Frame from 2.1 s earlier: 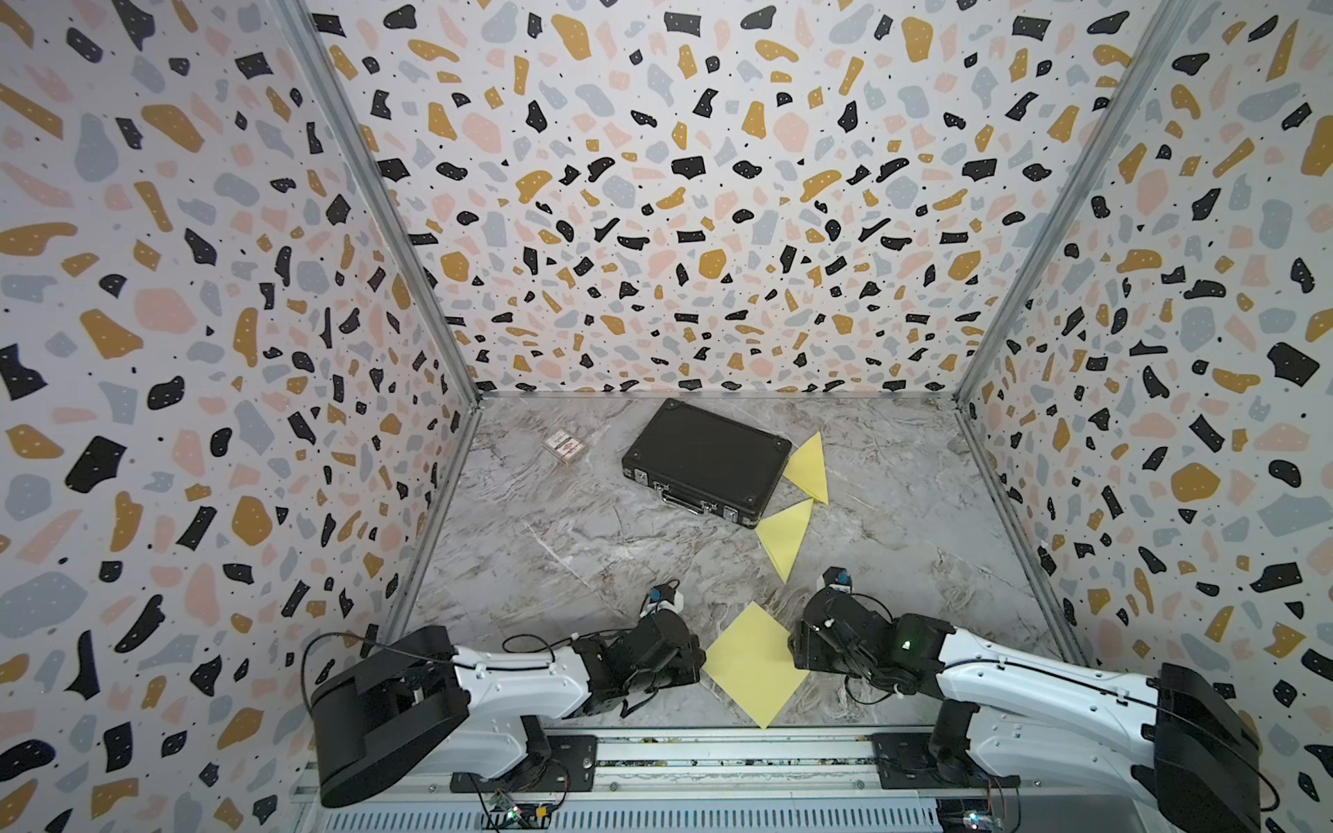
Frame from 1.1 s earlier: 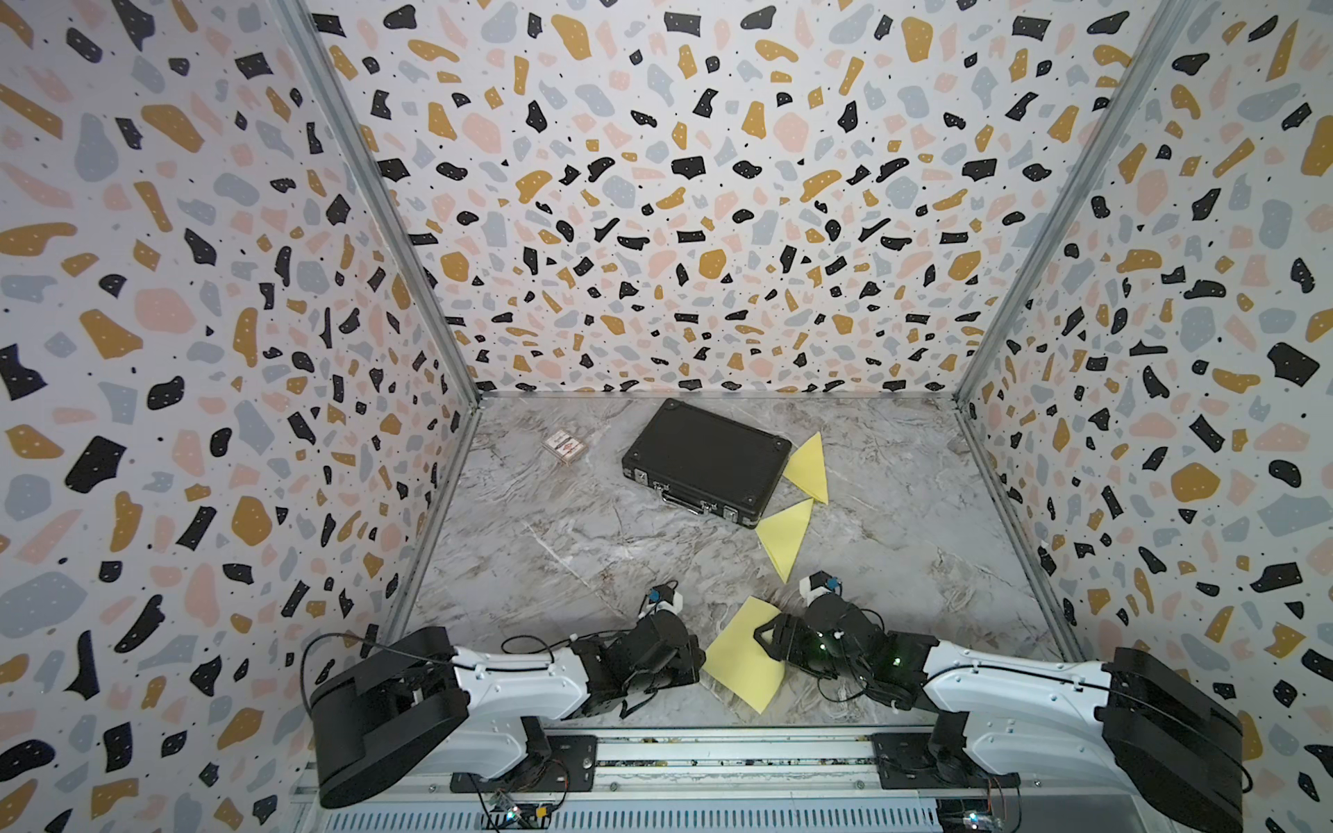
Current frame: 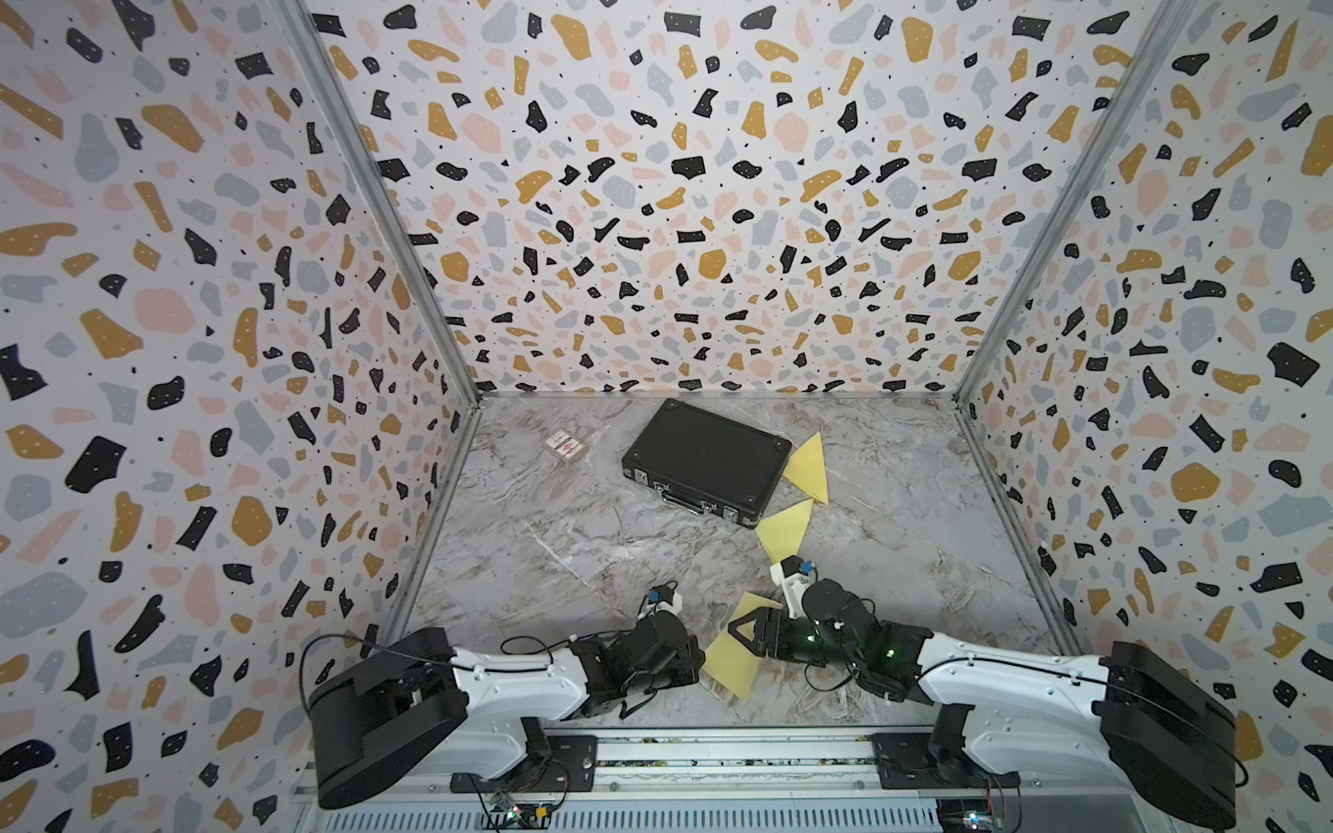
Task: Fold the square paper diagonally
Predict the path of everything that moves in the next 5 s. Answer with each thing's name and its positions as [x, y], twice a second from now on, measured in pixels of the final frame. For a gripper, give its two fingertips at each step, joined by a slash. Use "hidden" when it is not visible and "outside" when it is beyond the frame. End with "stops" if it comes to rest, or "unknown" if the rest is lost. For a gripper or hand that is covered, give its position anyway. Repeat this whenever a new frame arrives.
robot's right gripper: [729, 626]/[751, 631] [774, 631]/[797, 634] [785, 640]/[802, 643] [793, 650]/[805, 651] [765, 643]/[766, 643] [720, 646]/[721, 646] [721, 653]/[723, 653] [716, 660]/[717, 660] stops

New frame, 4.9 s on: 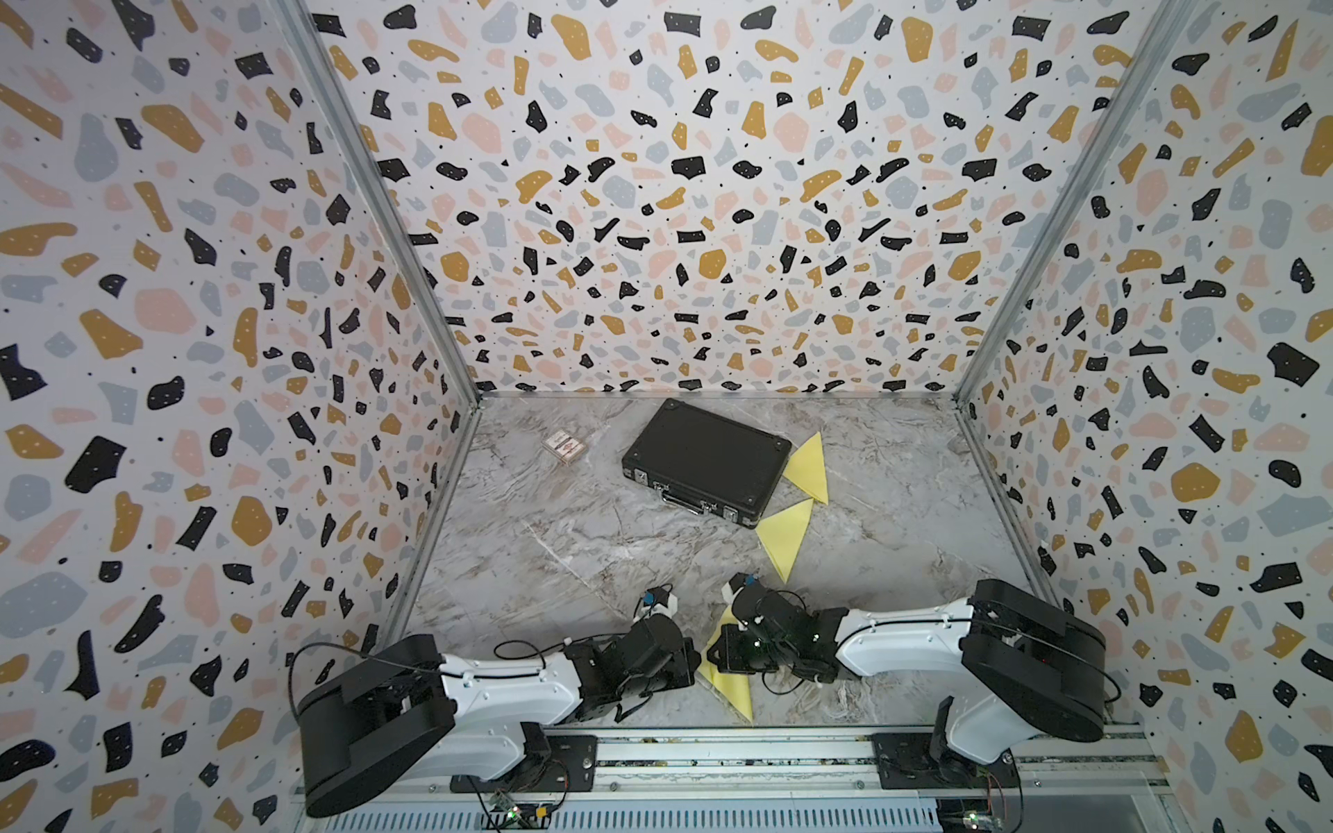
robot's right gripper: [708, 657]/[709, 657] [709, 657]/[710, 657] [696, 653]/[713, 655] [711, 655]/[713, 655] [711, 656]/[712, 656] [714, 655]/[715, 655] [727, 652]/[729, 653] [760, 643]/[762, 643] [757, 638]/[773, 645] [744, 630]/[758, 637] [744, 625]/[754, 627]

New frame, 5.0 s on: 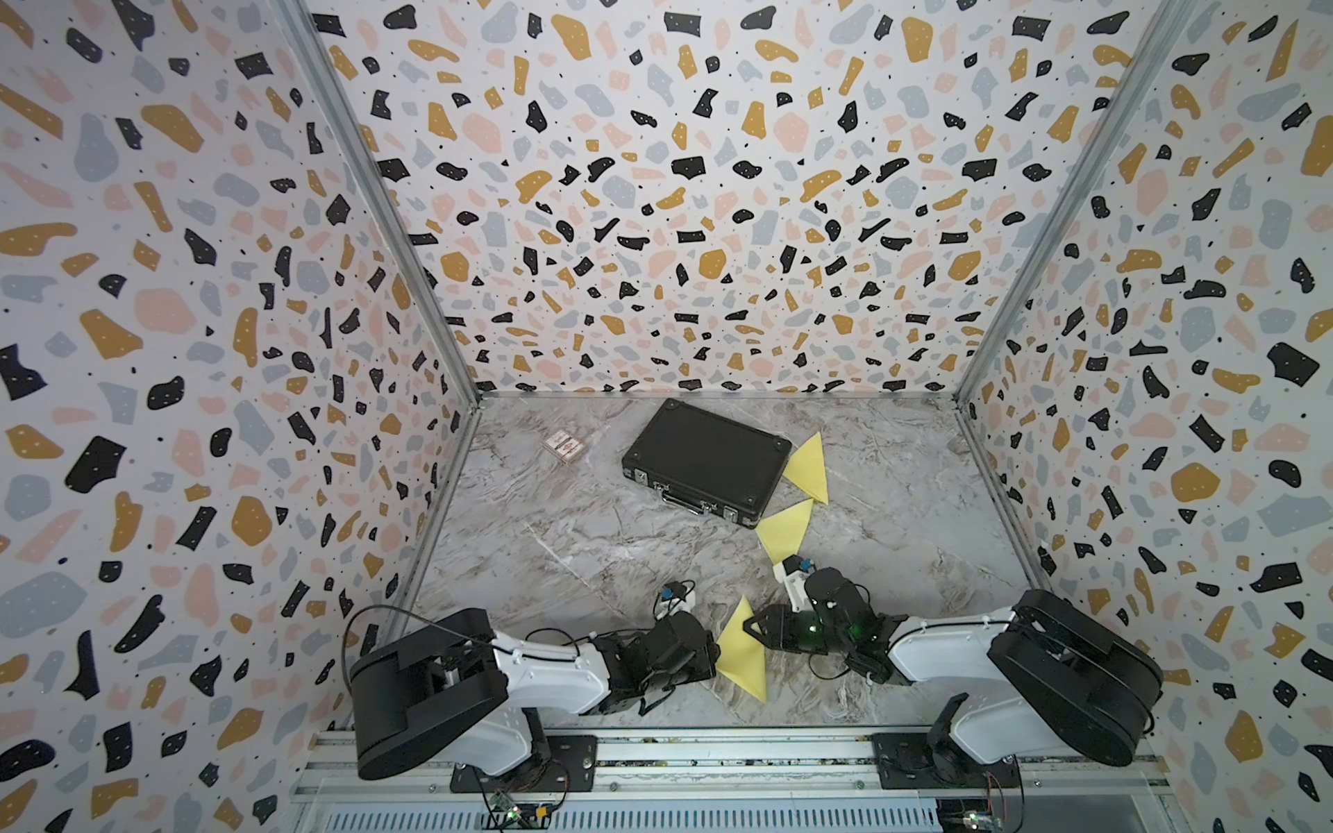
robot's right gripper: [744, 625]/[754, 627] [743, 615]/[744, 615] [735, 607]/[742, 607] [724, 595]/[725, 595] [718, 589]/[724, 589] [720, 589]/[727, 589] [743, 627]/[753, 630] [741, 636]/[752, 641] [748, 637]/[749, 638] [752, 647]/[762, 654] [757, 651]/[767, 658]

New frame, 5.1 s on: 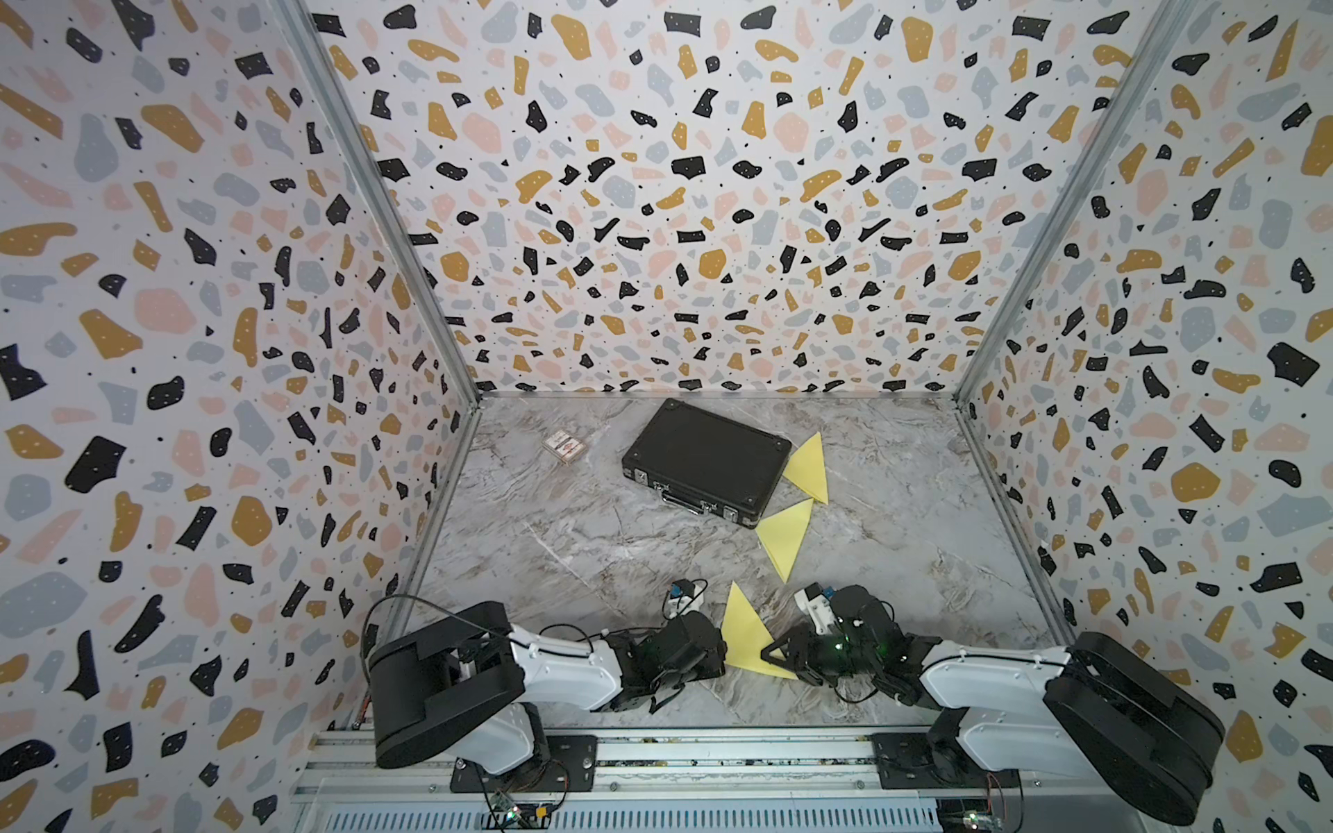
yellow square paper: [750, 639] [749, 640] [747, 644] [746, 642] [786, 609] [837, 583] [830, 576] [819, 563] stops
robot's left gripper: [720, 653]/[721, 653] [720, 653]/[721, 653] [718, 657]/[719, 656] [709, 665]/[710, 665] [680, 639]/[689, 639] [664, 650]/[673, 650] [661, 654]/[670, 654] [661, 653]/[670, 653] [657, 652]/[668, 652] [591, 566]/[647, 556] [500, 537]/[557, 516]
robot's right gripper: [761, 654]/[771, 662] [767, 660]/[777, 666] [748, 634]/[758, 638] [745, 635]/[746, 635] [806, 587]/[807, 587] [858, 584]/[859, 585] [844, 574]/[845, 574] [833, 558]/[834, 559] [831, 544]/[854, 563] [880, 513]/[933, 538] [896, 521]/[956, 525]

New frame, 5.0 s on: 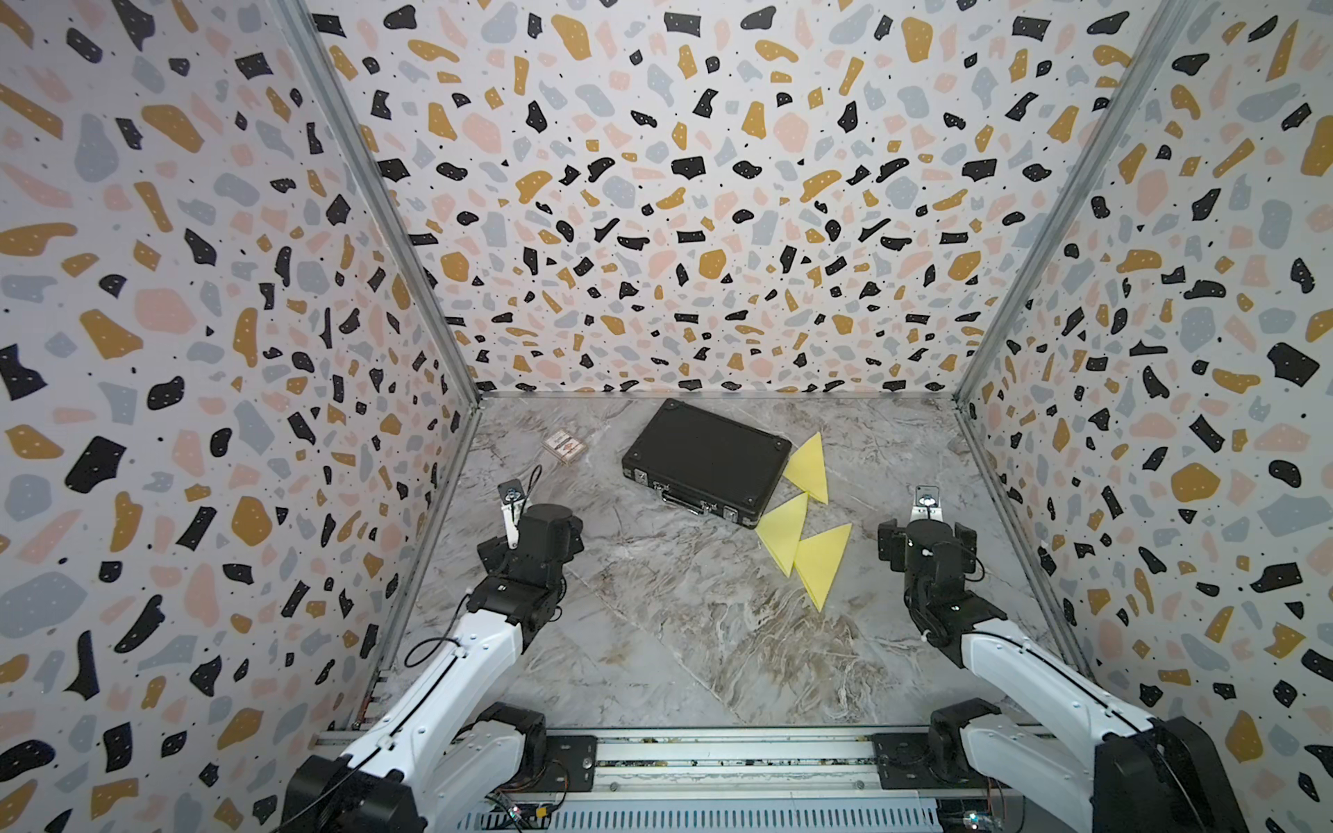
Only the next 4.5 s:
robot's left gripper: [500, 537]/[557, 516] [517, 527]/[571, 520] [521, 518]/[574, 514] stops
robot's right gripper: [896, 521]/[956, 525] [889, 522]/[946, 526] [884, 516]/[938, 519] [882, 516]/[936, 518] [883, 517]/[938, 519] [887, 515]/[943, 517] [879, 517]/[932, 517] [874, 517]/[927, 516] [875, 518]/[929, 516] [883, 518]/[938, 519]

